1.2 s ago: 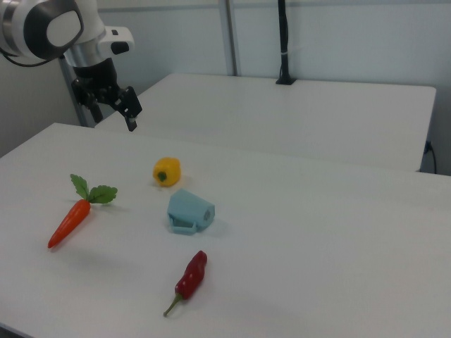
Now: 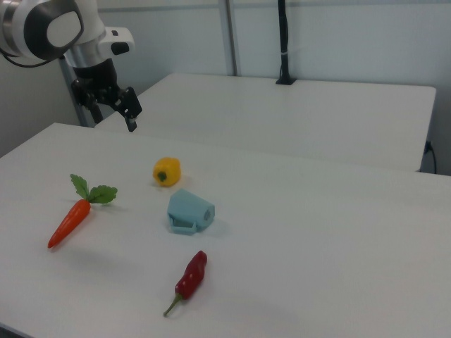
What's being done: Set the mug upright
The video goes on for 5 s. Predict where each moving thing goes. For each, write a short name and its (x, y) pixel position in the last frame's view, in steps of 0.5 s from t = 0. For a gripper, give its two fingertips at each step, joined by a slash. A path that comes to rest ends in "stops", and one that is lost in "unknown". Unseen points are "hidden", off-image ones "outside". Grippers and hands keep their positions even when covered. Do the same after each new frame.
light blue mug: (191, 211) (191, 211) (191, 211) (191, 211) (191, 211) (190, 211) (181, 207) (173, 204) (173, 204) (187, 213) (201, 221)
gripper: (133, 130)/(102, 122) (136, 135)/(107, 128) (140, 151)/(118, 151) (164, 170)/(147, 174) (179, 189)/(164, 194) (191, 195)/(178, 202) (197, 204)/(191, 209) (197, 204)/(194, 205) (179, 198)/(176, 199) (202, 211)/(198, 211) (227, 223)/(223, 223)

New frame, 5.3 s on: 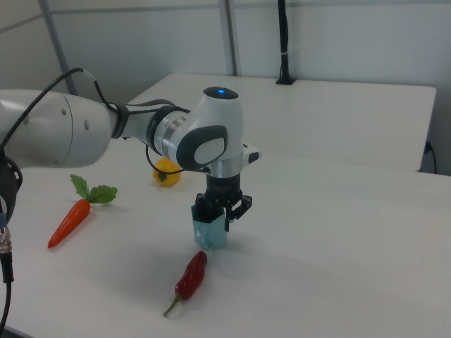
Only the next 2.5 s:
gripper: (228, 230)/(224, 229) (236, 226)/(216, 225) (231, 178)/(196, 177) (167, 125)/(138, 115) (109, 121)/(83, 109) (136, 123)/(105, 113)

